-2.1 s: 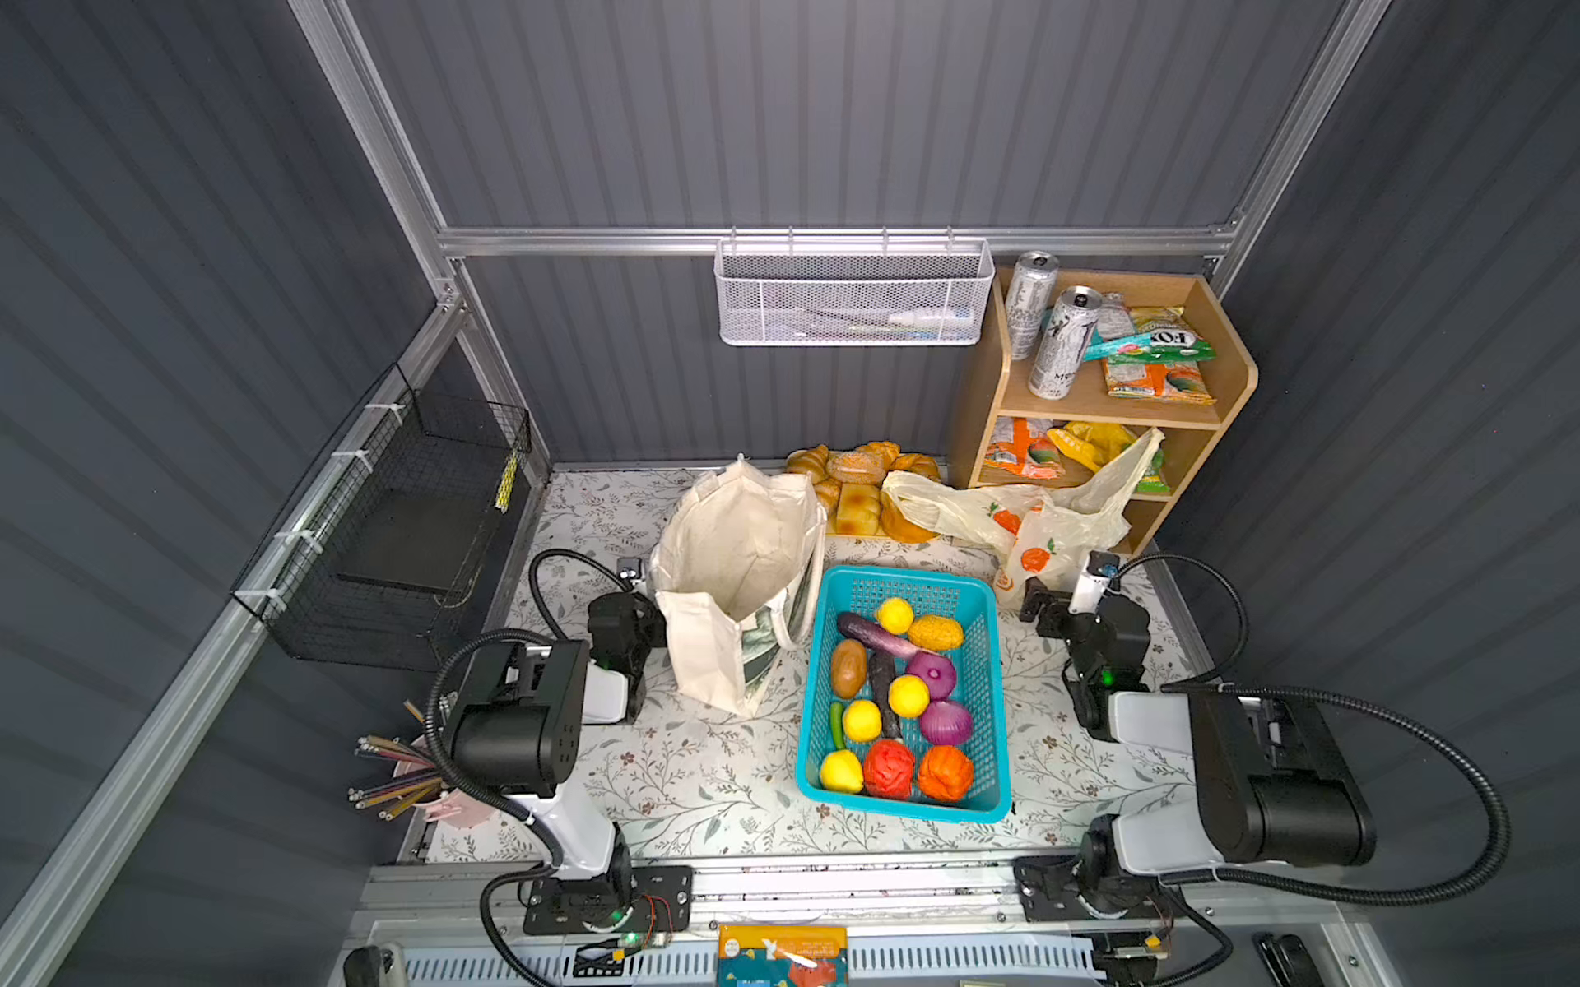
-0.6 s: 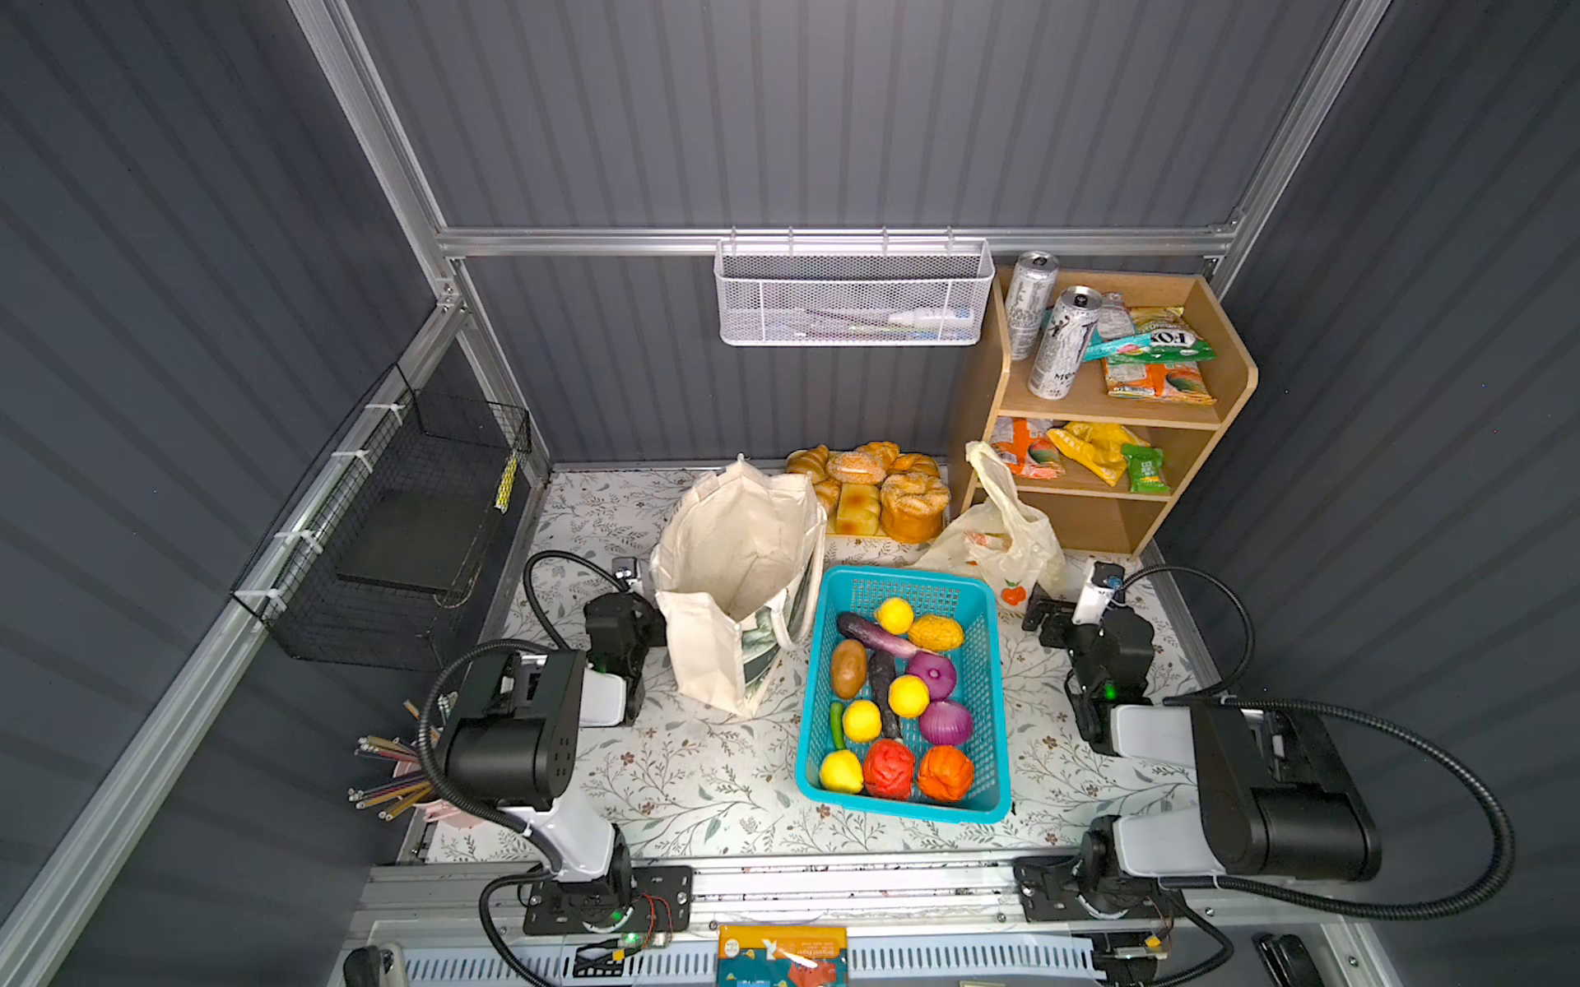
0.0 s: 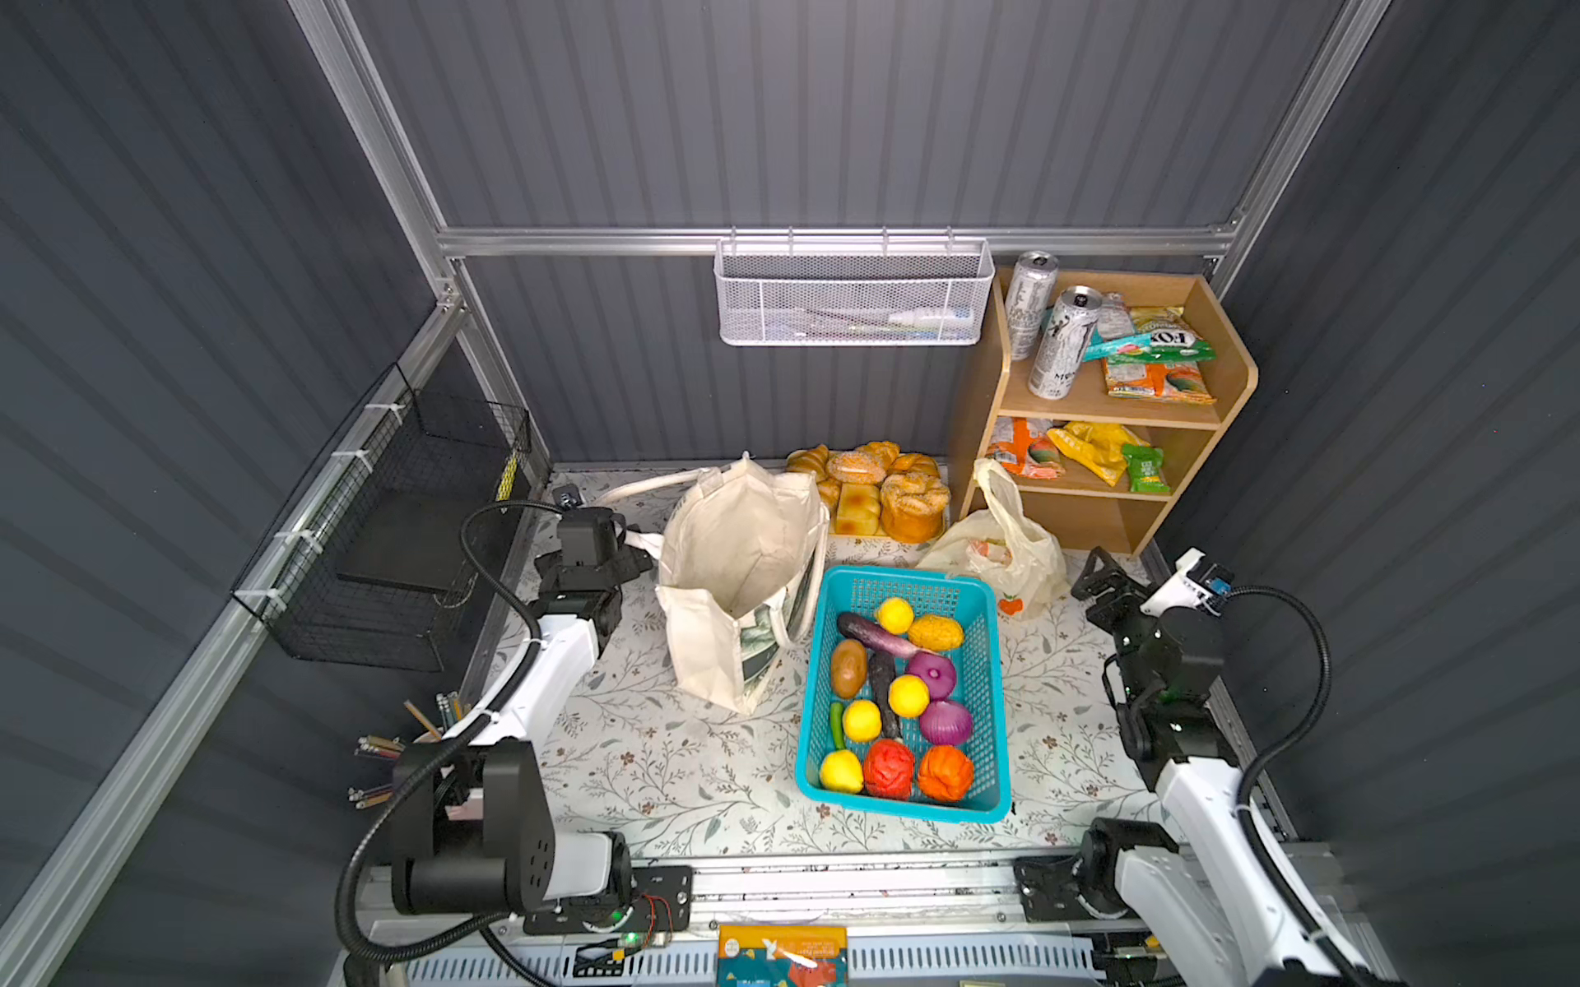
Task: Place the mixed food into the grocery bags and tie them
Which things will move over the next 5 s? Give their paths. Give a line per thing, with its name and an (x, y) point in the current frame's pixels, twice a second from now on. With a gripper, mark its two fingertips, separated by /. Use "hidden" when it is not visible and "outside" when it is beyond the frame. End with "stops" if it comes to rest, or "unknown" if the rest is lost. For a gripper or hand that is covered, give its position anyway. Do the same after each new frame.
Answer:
robot's left gripper: (561, 559)/(623, 537) (491, 595)/(563, 565) (563, 464)/(637, 449) (639, 495)/(705, 498) (673, 512)/(692, 513) (635, 500)/(636, 499) (633, 518)/(635, 518) (644, 544)/(645, 544) (653, 542)/(654, 541) stops
robot's right gripper: (1096, 550)/(1149, 584) (1043, 497)/(1087, 521) (883, 471)/(928, 479) (791, 517)/(829, 516) (797, 547)/(799, 547) (829, 532)/(831, 532) (820, 541)/(822, 541) (815, 522)/(854, 523) (1118, 346)/(1156, 376) (1165, 366)/(1179, 405) (1118, 446)/(1126, 474)

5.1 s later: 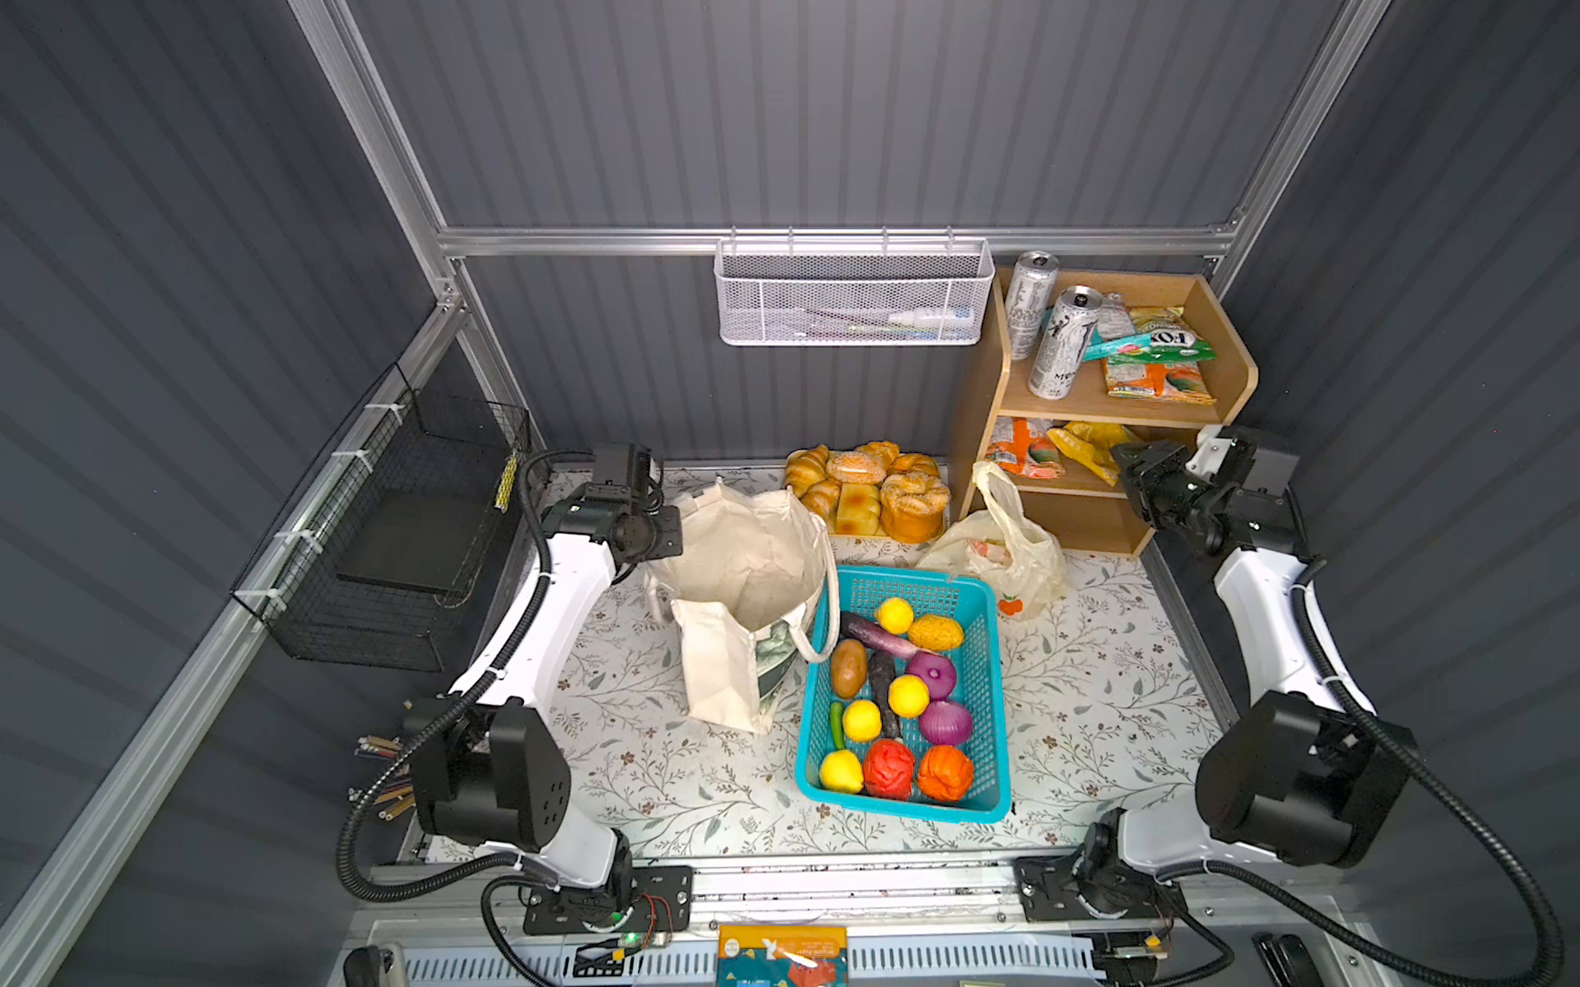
robot's right gripper: (1112, 448)/(1120, 472) (1157, 345)/(1165, 380) (1152, 359)/(1154, 398) (1150, 364)/(1150, 403) (1148, 355)/(1149, 388) (1138, 369)/(1138, 402) (1078, 327)/(1110, 354) (1040, 344)/(1099, 347) (1035, 329)/(1084, 327) stops

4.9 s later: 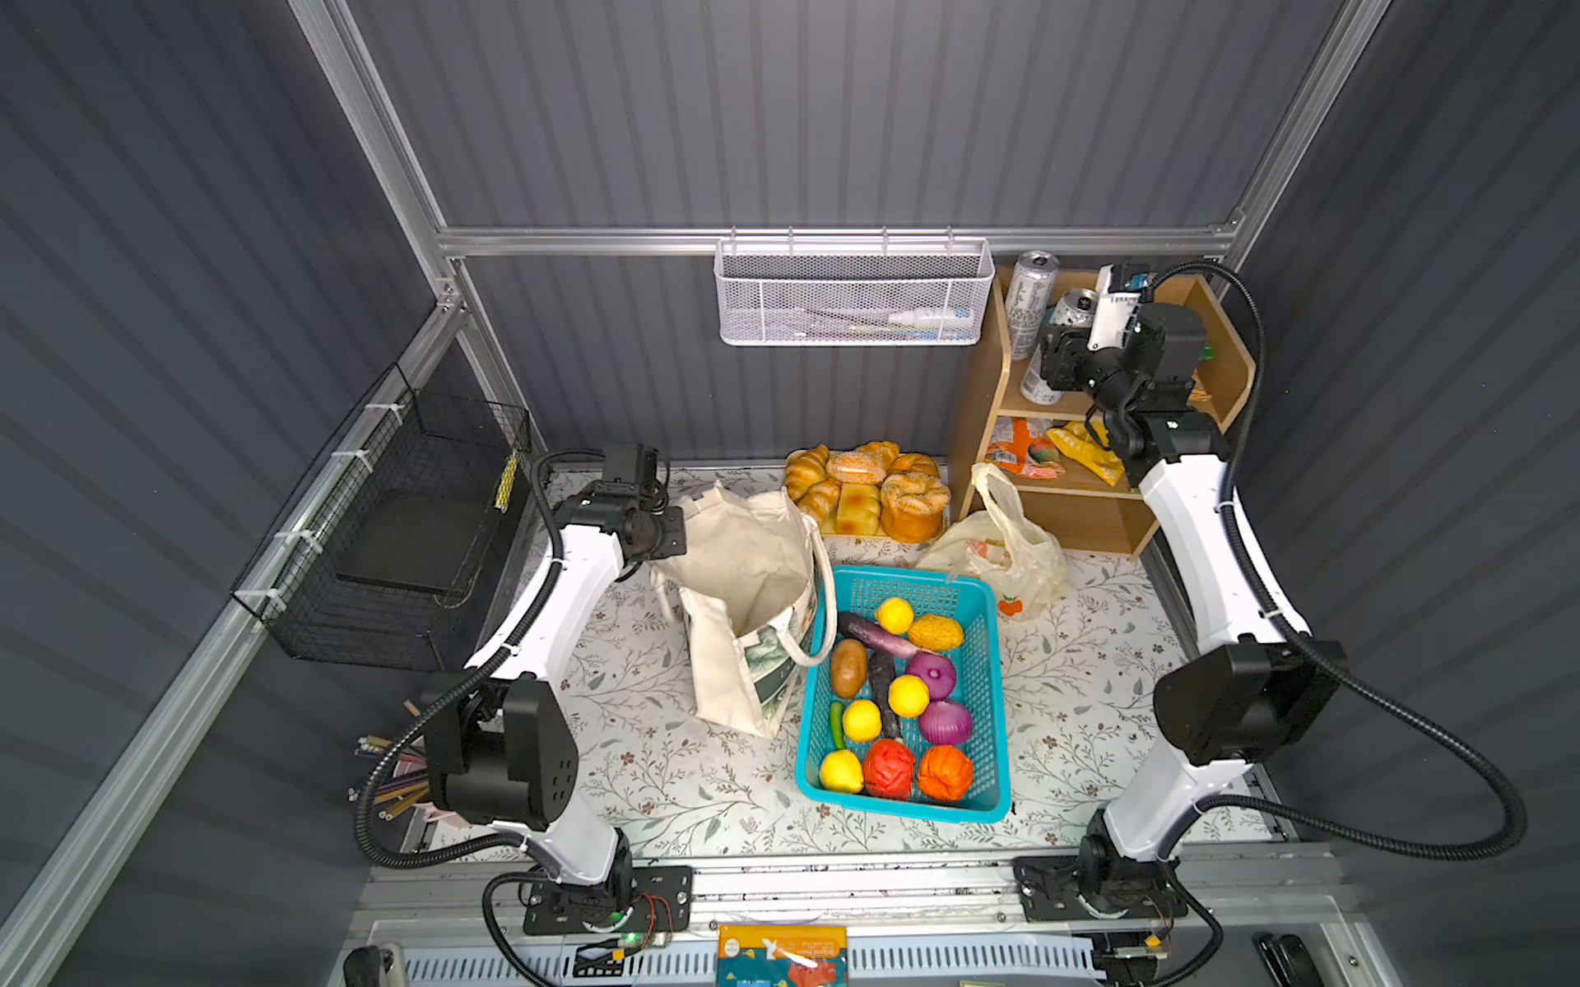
tall silver drink can: (1057, 348) (981, 350) (770, 476) (743, 570) (743, 580) (745, 580) (748, 582) stops
robot's right gripper: (1042, 329)/(1081, 330) (960, 327)/(998, 320) (749, 471)/(778, 454) (721, 583)/(745, 562) (722, 591)/(745, 570) (723, 575)/(748, 557) (718, 577)/(751, 554) (723, 513)/(761, 485) (1076, 318)/(1114, 337) (1087, 343)/(1104, 377) (1087, 331)/(1100, 368)

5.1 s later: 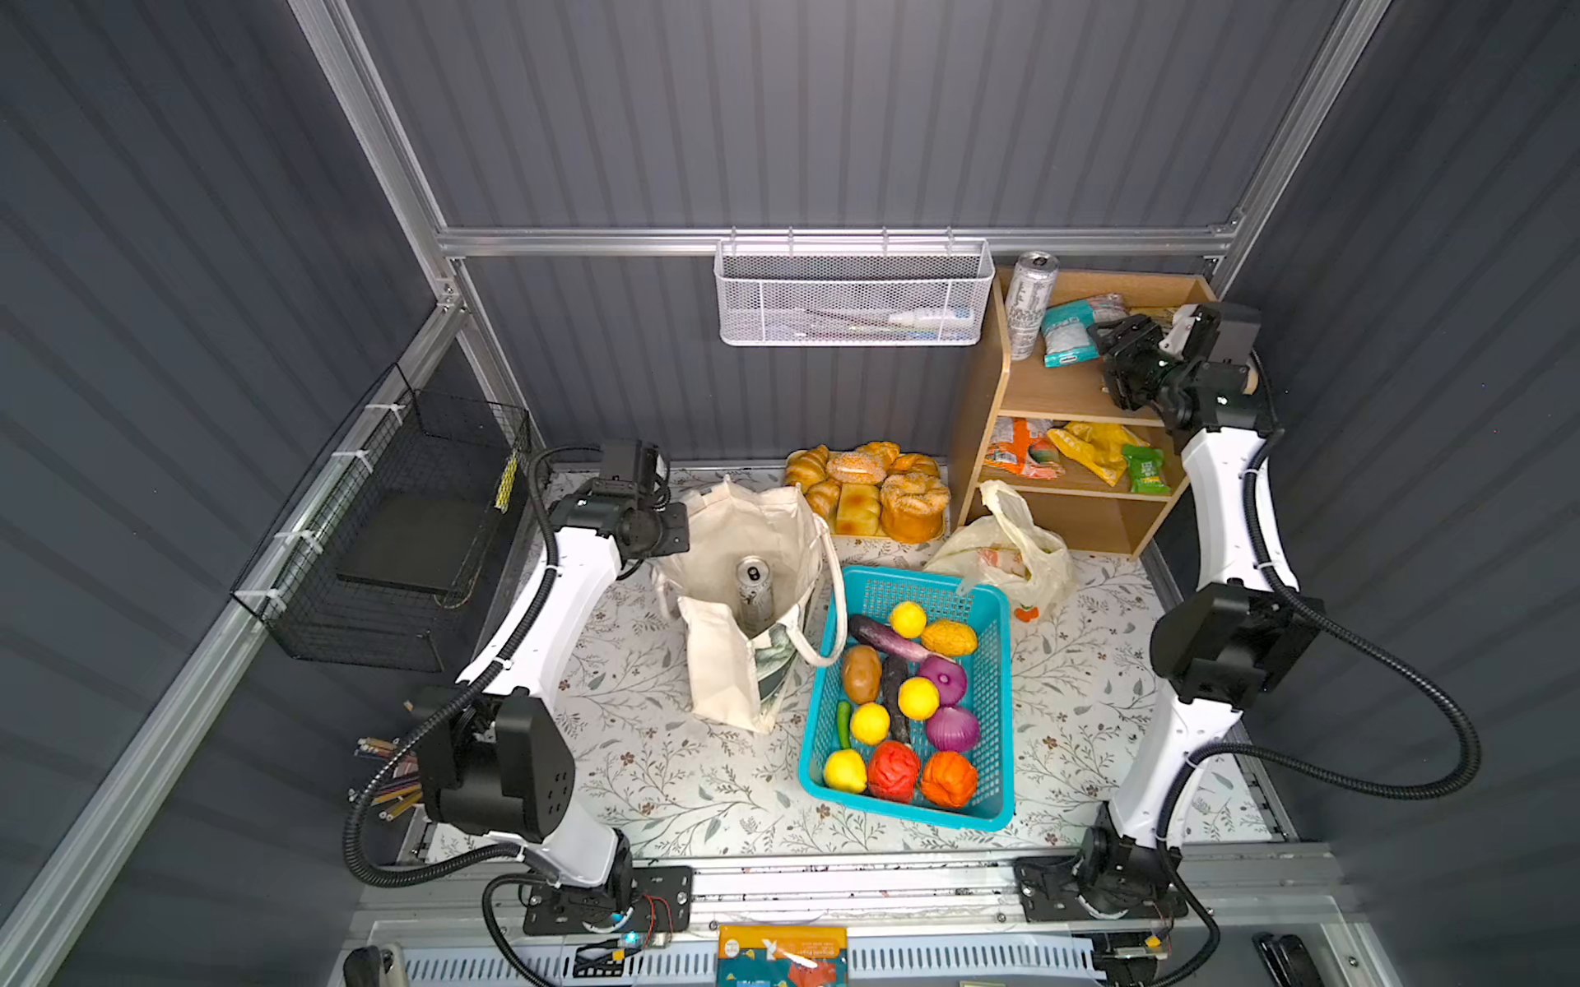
cream canvas tote bag: (746, 597) (746, 597) (746, 597) (746, 597) (745, 597) (742, 597) (740, 595) (730, 585) (700, 558) (671, 536) (665, 535)
tall silver drink can: (755, 592) (755, 592) (755, 592) (755, 592) (755, 592) (754, 592) (753, 592) hidden (671, 538) (648, 520) (643, 518)
teal snack packet: (1096, 331) (1096, 328) (1103, 322) (1077, 338) (972, 396) (846, 480) (755, 540) (720, 558) (700, 560) (675, 539) (672, 536)
robot's left gripper: (670, 535)/(671, 535) (669, 534)/(670, 534) (668, 535)/(669, 535) (667, 534)/(668, 534) (670, 531)/(671, 531) (673, 529)/(675, 529) (675, 529)/(676, 529) (669, 511)/(670, 511) (625, 504)/(626, 504) (590, 476)/(607, 475) (567, 429)/(637, 420)
robot's right gripper: (1088, 327)/(1100, 363) (1091, 320)/(1096, 351) (1091, 327)/(1091, 329) (1132, 310)/(1132, 312) (908, 423)/(909, 424) (793, 513)/(794, 513) (738, 543)/(752, 548) (741, 501)/(764, 507) (860, 506)/(885, 515) (934, 552)/(967, 566) (1007, 487)/(1059, 501)

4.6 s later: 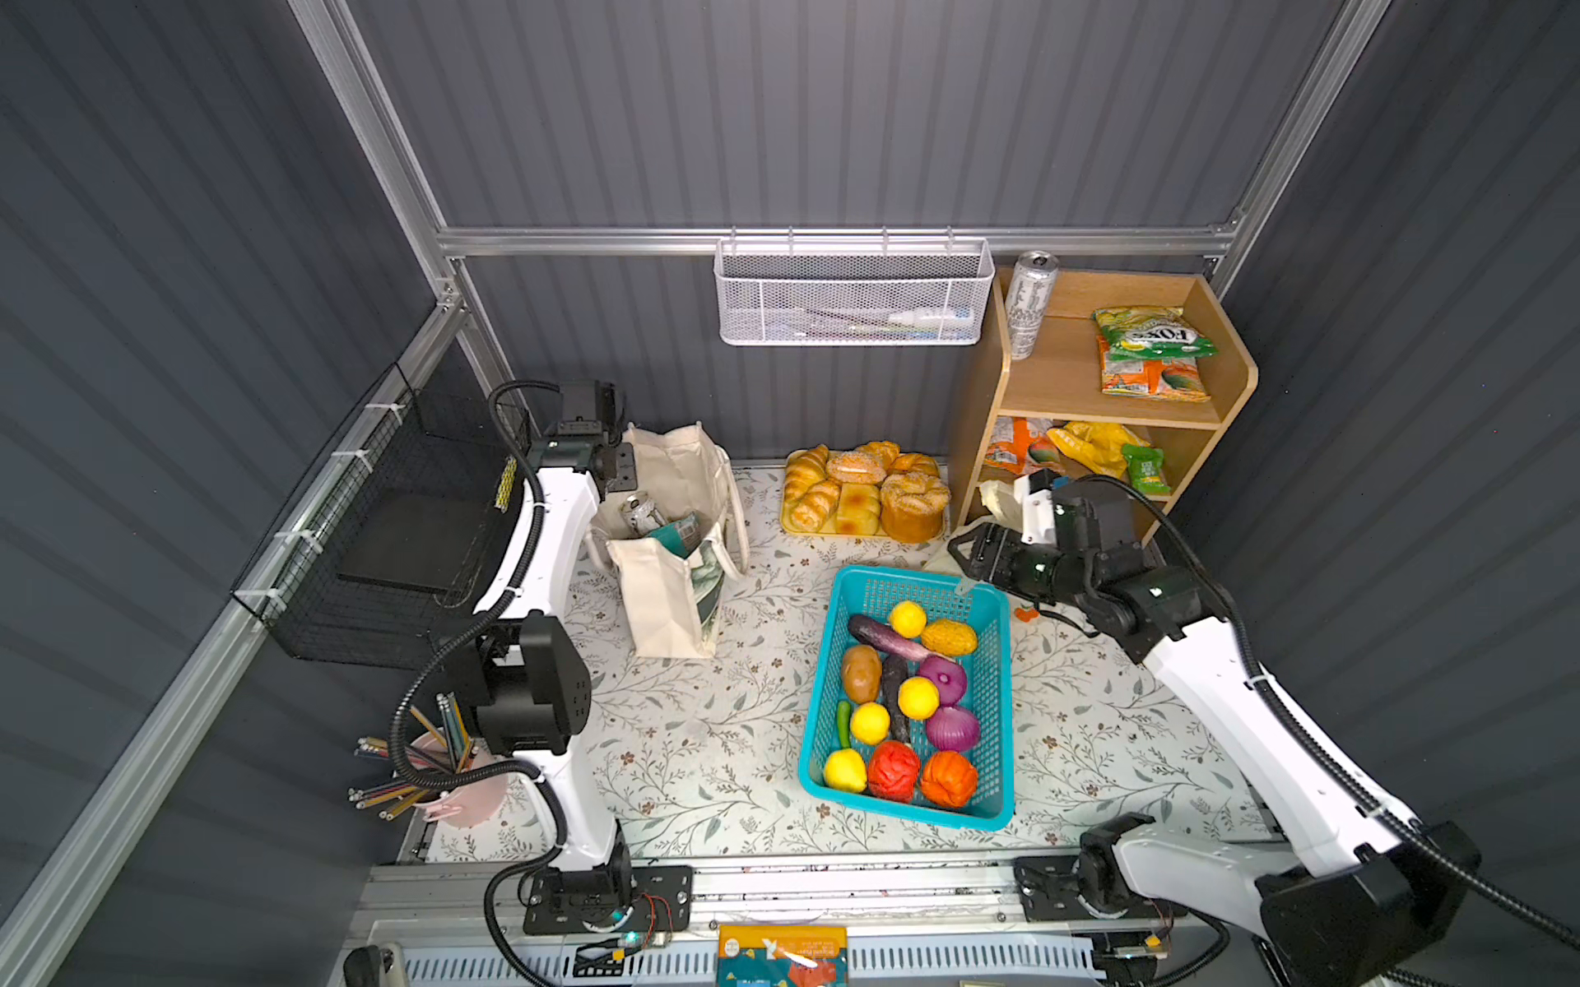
plastic bag with orange print: (1005, 558) (1005, 558) (1002, 563) (1025, 530) (1048, 497) (1031, 484) (1004, 467) (1010, 473) (1009, 477) (1013, 475) (1016, 465)
teal basket of produce: (911, 698) (911, 698) (911, 698) (911, 698) (911, 698) (939, 701) (958, 703) (958, 703) (972, 685) (974, 678) (991, 673)
robot's left gripper: (578, 474)/(620, 471) (597, 401)/(669, 396) (732, 522)/(798, 529) (757, 627)/(817, 634) (801, 661)/(857, 663) (868, 678)/(923, 678) (833, 620)/(894, 625) (844, 741)/(909, 771) (917, 805)/(980, 845) (847, 682)/(915, 701) (868, 707)/(928, 722)
robot's right gripper: (951, 545)/(987, 560) (1007, 482)/(1062, 495) (974, 519)/(1030, 523) (1012, 515)/(1023, 516) (1072, 392)/(1075, 392) (1074, 309)/(1076, 309) (1062, 318)/(1064, 318) (1060, 319)/(1062, 319) (1064, 322)/(1066, 323) (1064, 323)/(1066, 323) (1075, 282)/(1077, 282)

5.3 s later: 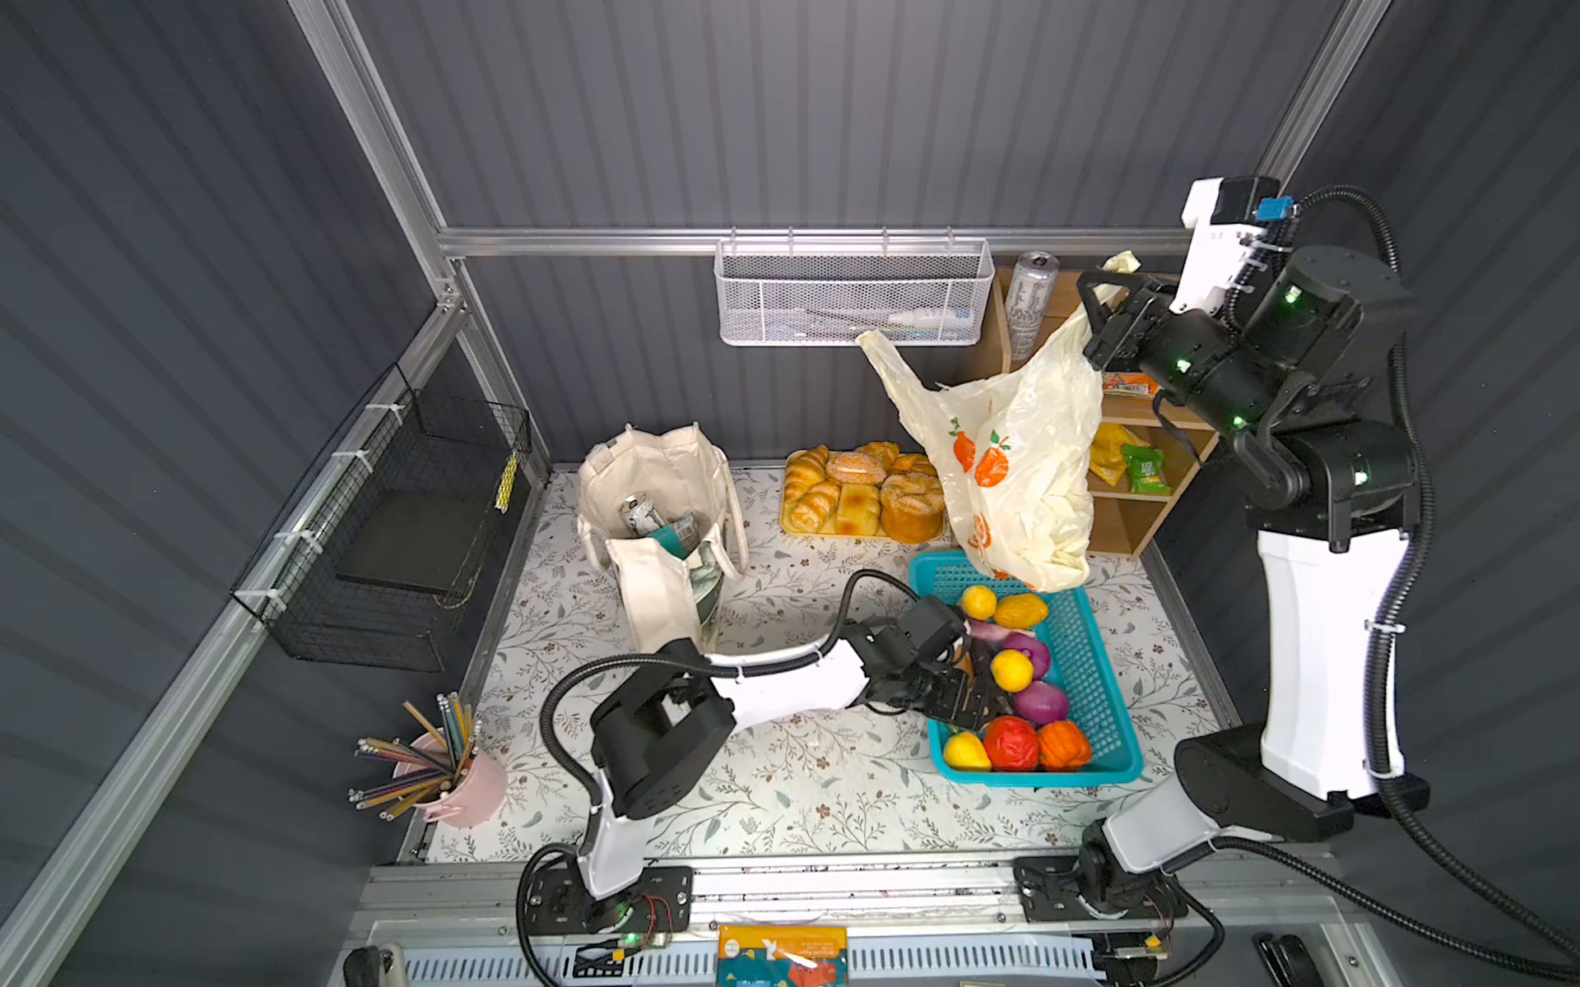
plastic bag with orange print: (1015, 452) (998, 473) (951, 507) (888, 547) (932, 529) (911, 521) (869, 515) (865, 529) (874, 555) (847, 542) (831, 560)
teal basket of produce: (1020, 669) (1047, 659) (1064, 654) stops
robot's left gripper: (932, 697)/(991, 713) (908, 665)/(966, 683) (765, 503)/(836, 507) (726, 437)/(798, 446) (784, 499)/(842, 513) (788, 485)/(848, 502) (778, 498)/(837, 514) (771, 488)/(832, 504) (797, 498)/(849, 514) (832, 501)/(833, 502) (803, 500)/(804, 500)
robot's right gripper: (1080, 278)/(1082, 278) (1050, 290)/(1052, 290) (956, 332)/(957, 331) (898, 408)/(899, 408) (936, 394)/(937, 394) (922, 374)/(924, 373) (886, 393)/(887, 392) (868, 441)/(869, 440) (879, 439)/(880, 438) (898, 448)/(902, 445) (1023, 501)/(1054, 521)

